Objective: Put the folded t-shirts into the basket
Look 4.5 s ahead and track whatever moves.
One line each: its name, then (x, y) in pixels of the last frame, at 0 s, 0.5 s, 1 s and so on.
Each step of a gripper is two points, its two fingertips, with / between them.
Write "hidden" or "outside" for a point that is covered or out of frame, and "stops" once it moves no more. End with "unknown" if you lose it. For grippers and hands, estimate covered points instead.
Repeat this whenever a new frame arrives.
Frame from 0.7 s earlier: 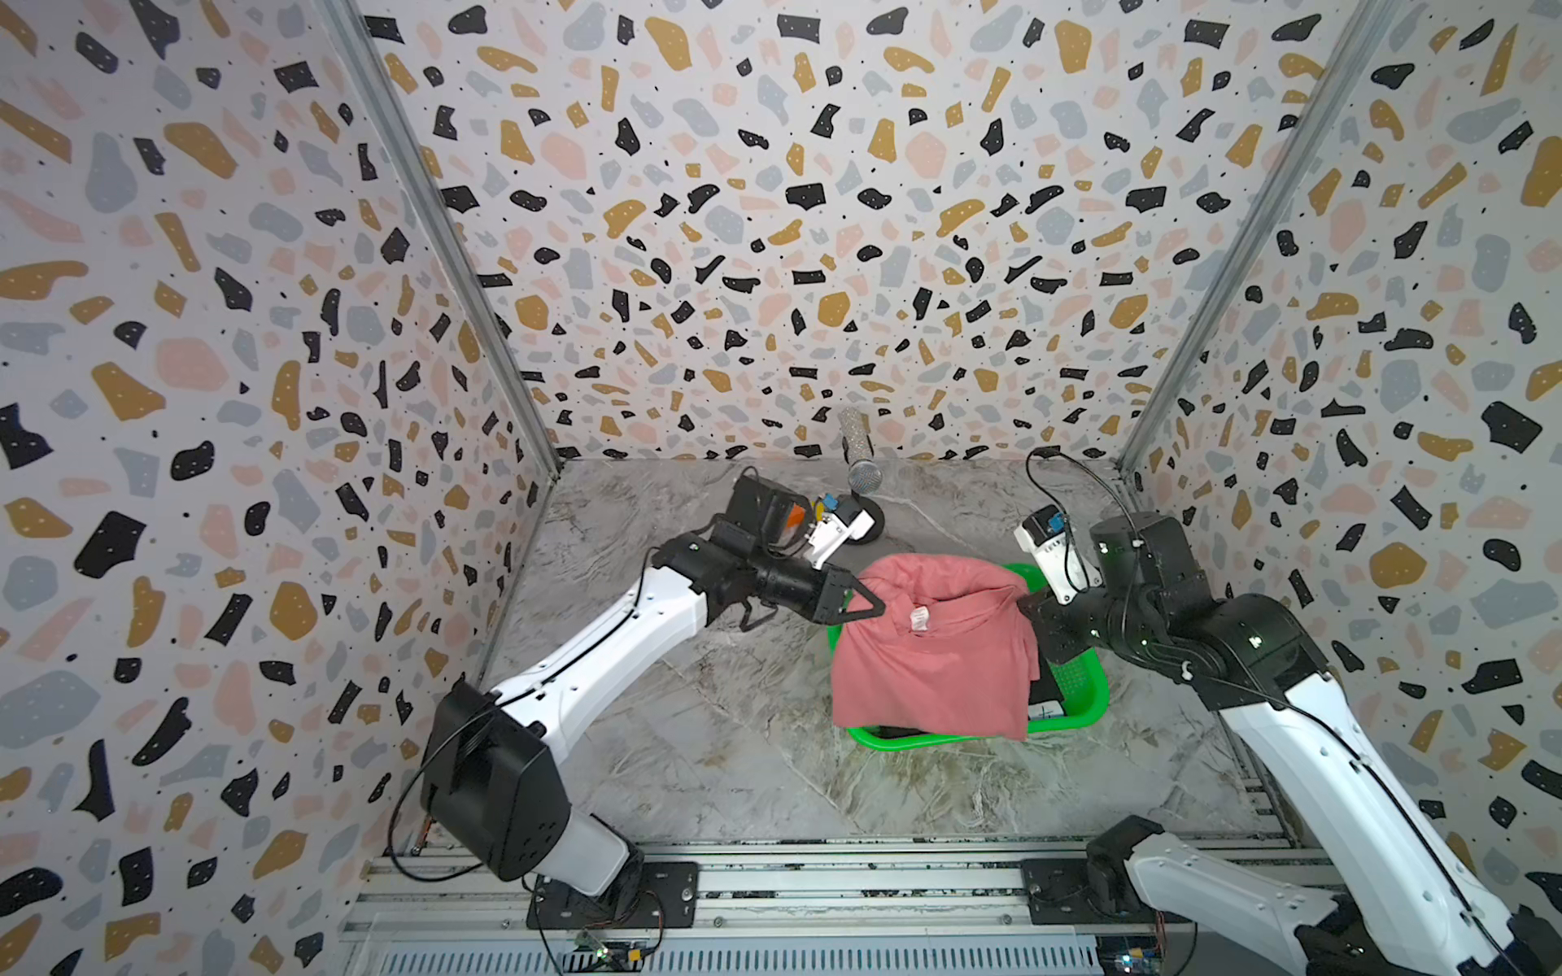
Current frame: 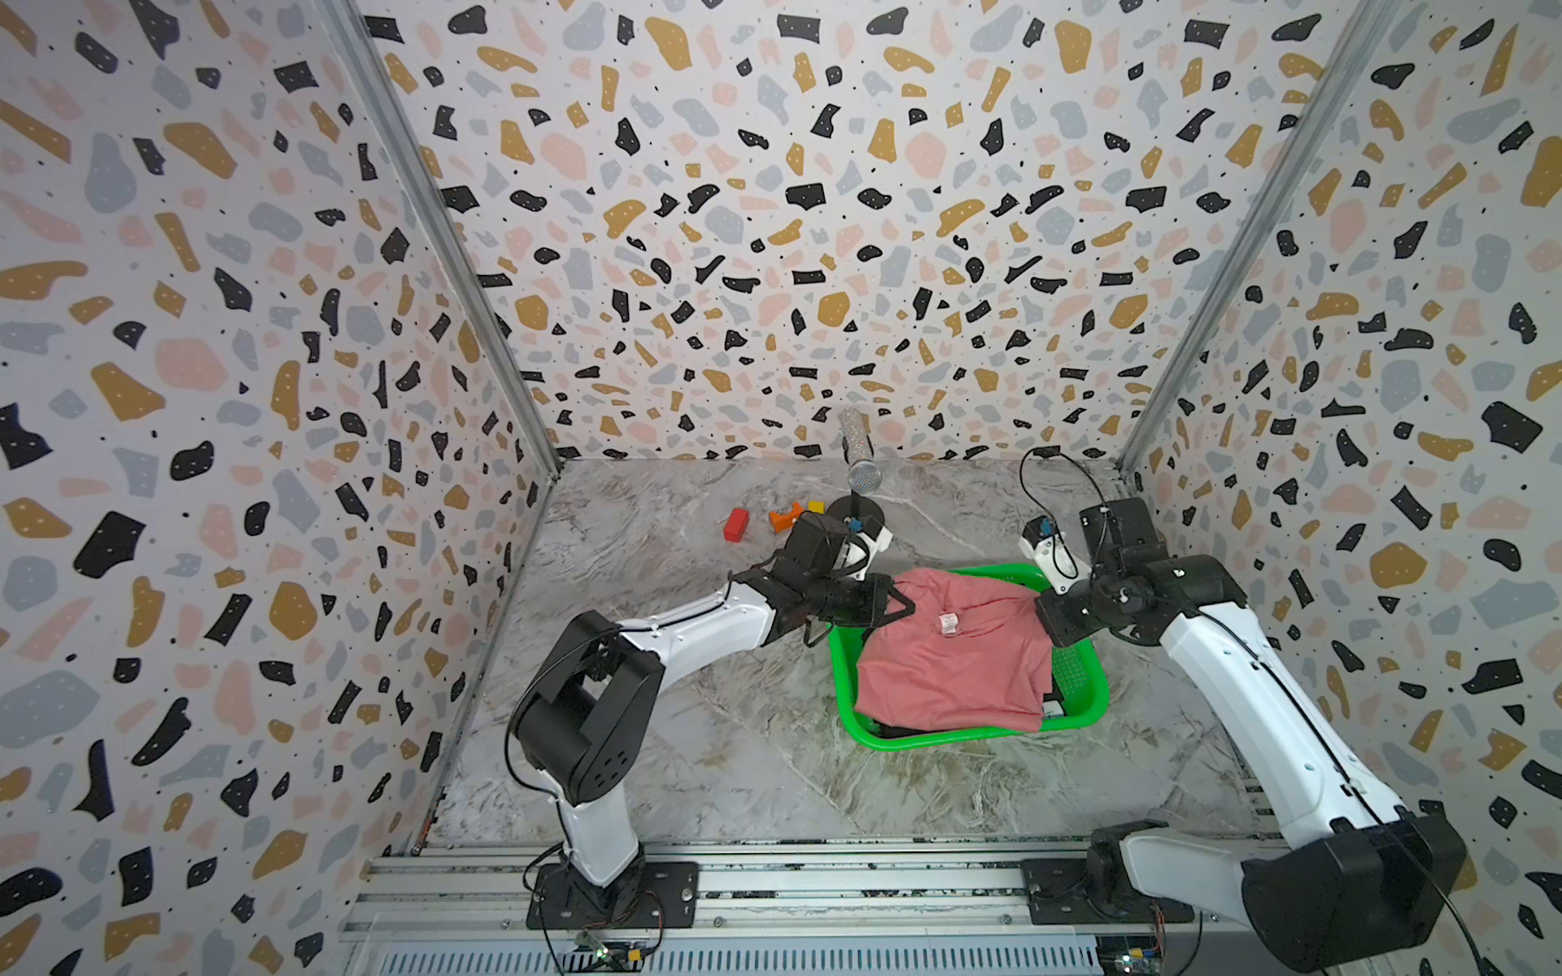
left gripper: (913, 603)/(908, 615) (907, 595)/(902, 609) (901, 587)/(896, 603) (893, 583)/(888, 600) (867, 570)/(861, 590) (792, 570)/(788, 593) (694, 619)/(694, 649) (698, 612)/(698, 644) (707, 631)/(705, 663) (704, 626)/(702, 660)
right gripper: (1035, 603)/(1040, 615) (1034, 584)/(1040, 597) (1033, 564)/(1040, 580) (1030, 573)/(1036, 590) (1020, 650)/(1023, 664) (1026, 642)/(1028, 661) (1048, 615)/(1045, 645) (1050, 602)/(1045, 634) (1041, 588)/(1037, 622) (1037, 586)/(1034, 622)

